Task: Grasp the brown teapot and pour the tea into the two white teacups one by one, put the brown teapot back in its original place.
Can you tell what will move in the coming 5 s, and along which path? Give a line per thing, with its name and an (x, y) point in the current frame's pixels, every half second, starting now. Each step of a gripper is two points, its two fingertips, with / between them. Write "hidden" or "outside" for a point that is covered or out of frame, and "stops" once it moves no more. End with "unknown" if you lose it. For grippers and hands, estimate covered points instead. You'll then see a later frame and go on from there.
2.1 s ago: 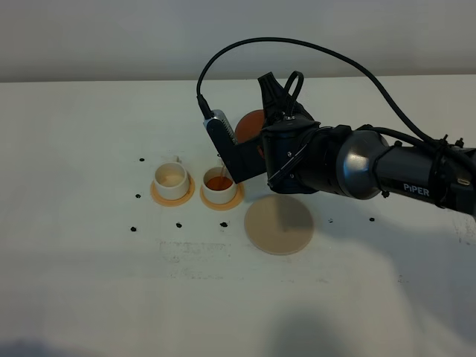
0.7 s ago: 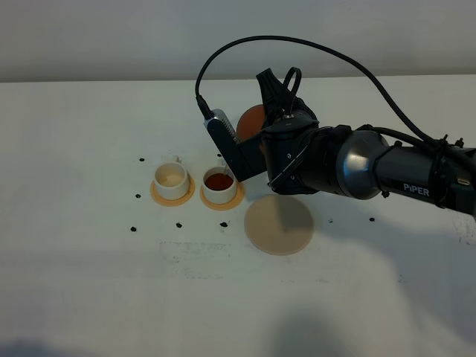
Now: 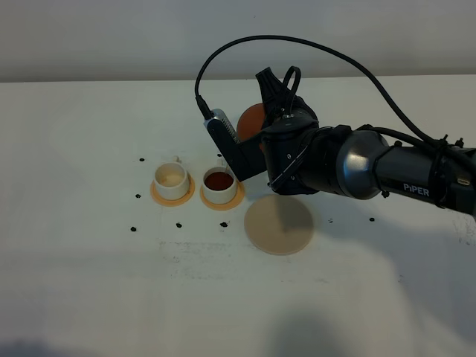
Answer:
brown teapot: (264, 130) (260, 132) (253, 143) (257, 141) (262, 143) (266, 146) (260, 151) (238, 130) (215, 108) (212, 125) (198, 136)
black robot gripper: (289, 129)/(289, 120) (284, 132)/(285, 123) (279, 150)/(282, 141) (283, 158)/(288, 151) (286, 167)/(293, 161) (288, 172)/(295, 166) (282, 175)/(289, 169) (263, 148)/(269, 141) (244, 121)/(248, 112) (241, 134)/(243, 125) (227, 141)/(228, 132)

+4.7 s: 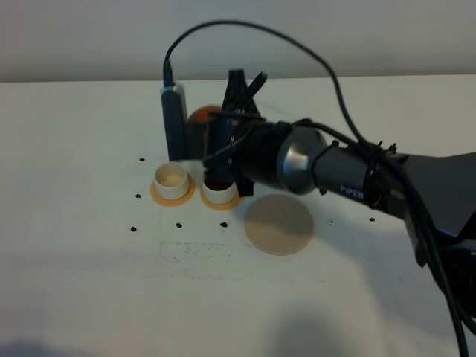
brown teapot: (211, 132) (192, 138) (191, 131) (203, 125) (204, 129) (203, 129) (200, 128) (196, 128) (196, 125) (199, 122) (199, 121)
black robot gripper: (240, 140)/(242, 131) (221, 142)/(222, 133) (220, 132)/(221, 123) (231, 123)/(231, 114) (232, 126)/(231, 117) (232, 124)/(230, 115) (228, 121)/(226, 112) (224, 119)/(222, 110) (222, 114)/(219, 105) (225, 110)/(222, 102) (226, 108)/(223, 100)

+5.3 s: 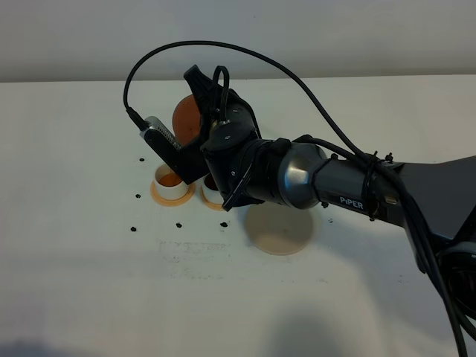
brown teapot: (199, 120) (199, 119) (198, 118) (198, 117) (196, 117) (192, 119) (191, 118) (190, 117) stops
black robot gripper: (225, 107)/(222, 99) (225, 105)/(221, 97) (224, 103)/(220, 94) (223, 102)/(220, 94) (222, 101)/(218, 93) (219, 99)/(214, 92) (218, 97)/(213, 90) (217, 95)/(212, 88) (216, 94)/(211, 86) (216, 92)/(211, 84) (215, 90)/(210, 83)

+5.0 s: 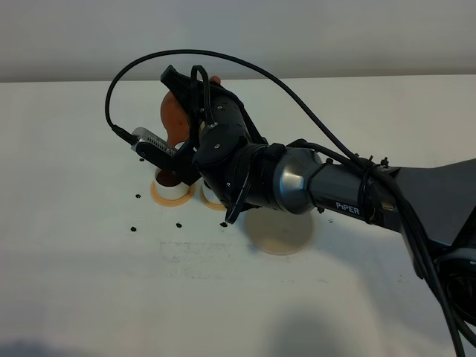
brown teapot: (190, 114) (189, 117) (188, 117) (182, 108) (161, 81) (193, 103) (202, 128) (205, 135) (212, 112) (218, 90) (226, 68)
black robot gripper: (215, 90)/(210, 83) (216, 95)/(211, 88) (216, 102)/(212, 94) (214, 114)/(215, 105) (196, 98)/(202, 90) (221, 124)/(227, 118) (226, 151)/(233, 145) (229, 157)/(236, 151) (236, 135)/(244, 129) (244, 113)/(252, 107) (252, 97)/(260, 91)

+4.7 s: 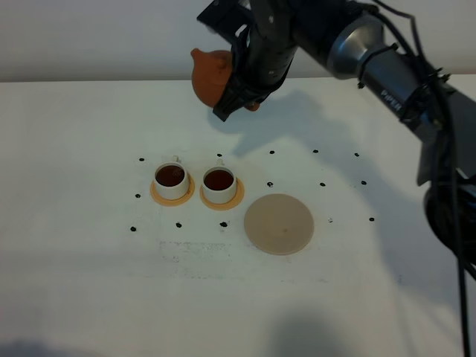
brown teapot: (221, 80) (231, 64) (272, 158) (276, 198) (279, 209) (279, 212) stops
black robot gripper: (248, 103)/(255, 97) (256, 96)/(265, 90) (291, 190)/(300, 185) (293, 229)/(302, 224) (296, 241)/(305, 236) (294, 243)/(304, 240) (325, 237)/(339, 231) (373, 225)/(393, 218) (418, 215)/(443, 205) outside outside

